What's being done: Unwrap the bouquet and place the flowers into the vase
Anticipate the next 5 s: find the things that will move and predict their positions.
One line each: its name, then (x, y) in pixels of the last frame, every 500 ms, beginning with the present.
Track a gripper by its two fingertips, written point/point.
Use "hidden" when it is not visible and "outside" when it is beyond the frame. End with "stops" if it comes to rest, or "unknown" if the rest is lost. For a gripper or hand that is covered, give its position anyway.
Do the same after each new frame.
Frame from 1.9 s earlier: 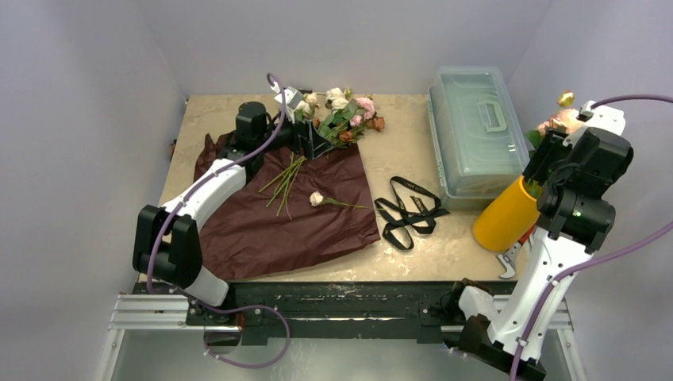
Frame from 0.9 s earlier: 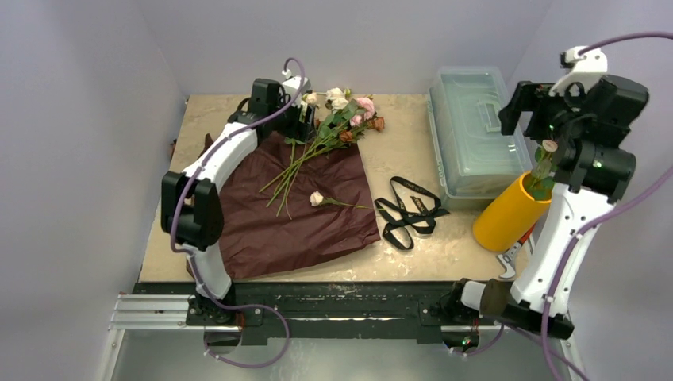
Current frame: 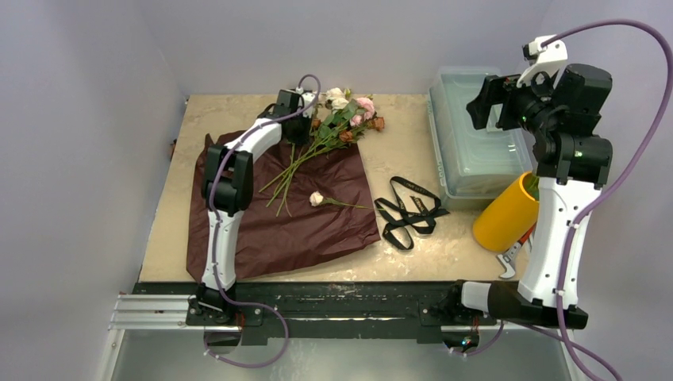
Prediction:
long-stemmed cream rose: (299, 147) (308, 114) (371, 87) (427, 94) (485, 99) (543, 103) (601, 107) (632, 105) (634, 93) (640, 87) (630, 95)
robot's left gripper: (309, 141)/(309, 141) (316, 111)/(316, 111) (367, 101)/(367, 101) (406, 123)/(406, 123) (401, 117)/(404, 139) (359, 98)/(367, 114) (361, 101)/(368, 117) (365, 101)/(373, 116) stops
robot's right gripper: (470, 105)/(507, 99) (449, 103)/(477, 96) (432, 100)/(449, 90) (415, 91)/(421, 84) (429, 93)/(429, 93) (509, 98)/(509, 98) (601, 85)/(601, 85) (630, 90)/(630, 90) (628, 86)/(628, 86) (645, 71)/(645, 71) (624, 87)/(624, 87)

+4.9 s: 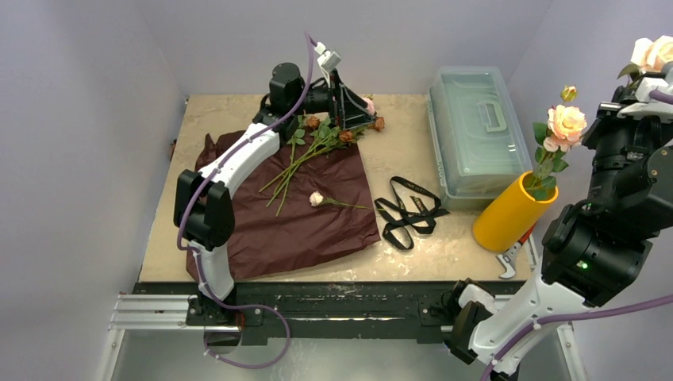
long-stemmed cream rose: (634, 93) (603, 110) (576, 130) (554, 153) (547, 159) stops
robot's left gripper: (367, 103)/(375, 116) (366, 105)/(375, 117) (363, 106)/(373, 117) (341, 104)/(357, 108) (304, 111)/(324, 109) (288, 128)/(309, 127) (300, 135)/(306, 139) (316, 156)/(319, 160) (314, 157)/(315, 159) (313, 152)/(317, 158) (314, 151)/(317, 155)
robot's right gripper: (628, 85)/(628, 85) (596, 103)/(596, 103) (561, 121)/(561, 121) (541, 145)/(561, 146) (510, 145)/(553, 142) (480, 173)/(516, 163) (440, 162)/(466, 146) (439, 155)/(466, 141) stops

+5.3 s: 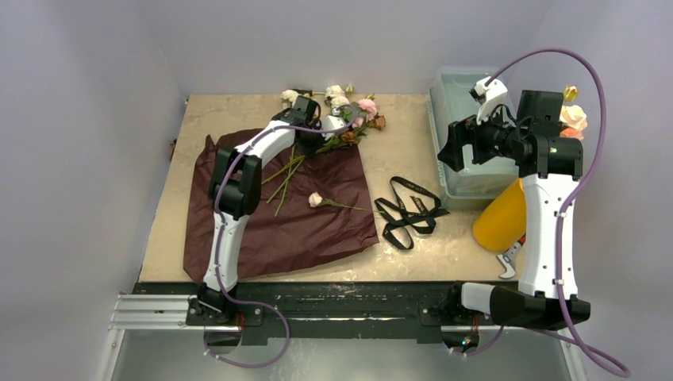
rust-orange rose spray: (328, 147) (330, 147) (330, 148) (329, 150) (335, 129) (336, 110) (320, 117) (309, 113) (305, 94) (337, 86) (389, 92)
pink peony stem: (330, 142) (330, 142) (329, 143) (328, 145) (329, 138) (338, 139) (334, 146) (324, 154) (318, 160) stops
white rose stem with leaves: (317, 137) (317, 137) (316, 138) (314, 139) (320, 146) (338, 155) (348, 160) (346, 162) stops
short pale pink rose: (336, 204) (336, 204) (336, 205) (334, 207) (333, 211) (352, 223) (364, 228) (361, 230) (356, 233) stops
robot's left gripper: (315, 152)/(315, 152) (315, 141)/(315, 141) (317, 149)/(321, 157) (320, 155)/(320, 155) (325, 143)/(325, 143) (328, 127)/(328, 127) (300, 124)/(300, 124) (271, 159)/(271, 159) (282, 106)/(282, 106) (336, 113)/(336, 113) (368, 130)/(368, 130)
robot's right gripper: (439, 155)/(467, 141) (438, 155)/(466, 141) (438, 155)/(466, 141) (438, 155)/(466, 141) (436, 151)/(462, 138) (430, 139)/(455, 127) (423, 138)/(446, 125) (422, 138)/(444, 125) (420, 135)/(443, 123) (403, 122)/(422, 110) (386, 112)/(396, 94)

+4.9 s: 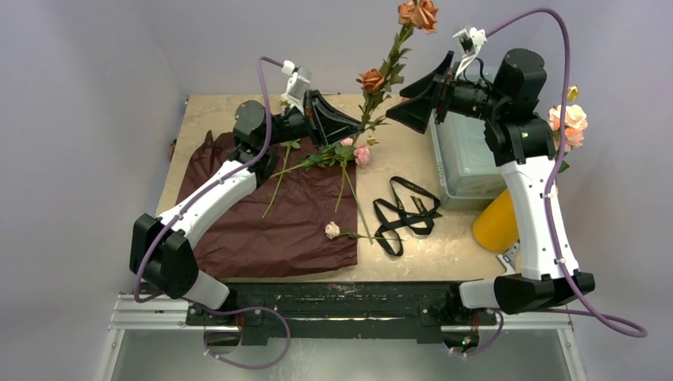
rust-orange rose spray: (385, 88) (401, 100) (429, 110) (502, 150) (562, 182) (575, 156) (569, 142) (528, 152) (518, 156) (520, 156) (527, 158)
robot's left gripper: (362, 125)/(362, 125) (377, 138)/(377, 138) (374, 126)/(374, 142) (349, 108)/(358, 125) (351, 113)/(360, 130) (347, 121)/(356, 138) (346, 122)/(356, 140) (344, 126)/(355, 144) (344, 128)/(355, 146) (344, 128)/(355, 145) (344, 134)/(355, 149)
robot's right gripper: (388, 112)/(400, 93) (387, 105)/(388, 100) (397, 108)/(397, 108) (469, 149)/(469, 149) (558, 159)/(558, 159) (591, 139)/(591, 139) (562, 126)/(562, 126) (523, 140)/(523, 140) (517, 150)/(517, 150) (522, 154)/(522, 154) (524, 162)/(532, 161)

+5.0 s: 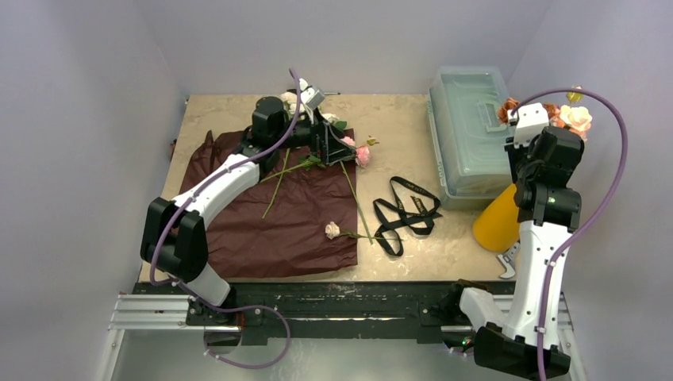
pink peony stem: (316, 163) (316, 163) (316, 163) (316, 163) (316, 163) (316, 153) (317, 134) (317, 115) (337, 75) (375, 70) (396, 66)
robot's left gripper: (344, 135)/(355, 150) (342, 138)/(354, 152) (332, 142)/(349, 153) (295, 140)/(318, 147) (280, 155)/(294, 162) (298, 160)/(303, 168) (305, 169)/(305, 169) (298, 142)/(299, 142) (327, 102)/(327, 102) (368, 109)/(368, 109) (370, 106)/(371, 122)
robot's right gripper: (522, 163)/(534, 161) (514, 157)/(560, 153) (524, 155)/(578, 153) (496, 84)/(544, 71) (413, 102)/(447, 81) (400, 116)/(431, 95) (401, 118)/(433, 97) (391, 118)/(421, 99) (372, 107)/(398, 89) (356, 91)/(373, 77) (374, 81)/(374, 81)

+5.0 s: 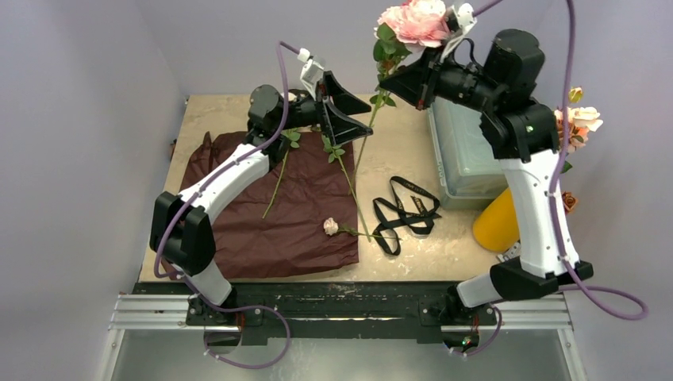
pink peony stem: (397, 65) (500, 113) (544, 137) (596, 145) (616, 121) (588, 122) (564, 145) (544, 155) (535, 168) (534, 170) (533, 174)
robot's left gripper: (369, 107)/(371, 127) (356, 111)/(363, 130) (355, 113)/(362, 133) (354, 115)/(361, 135) (355, 115)/(361, 136) (354, 118)/(361, 140) (353, 118)/(361, 138) (333, 116)/(347, 126) (327, 123)/(344, 131) (312, 137)/(332, 141) (296, 137)/(319, 138)
robot's right gripper: (384, 81)/(384, 81) (479, 128)/(479, 128) (520, 139)/(520, 139) (586, 140)/(586, 140) (603, 123)/(603, 123) (576, 134)/(576, 134) (551, 160)/(551, 160) (528, 170)/(547, 178) (524, 167)/(569, 182) (509, 150)/(563, 148) (511, 72)/(561, 61)

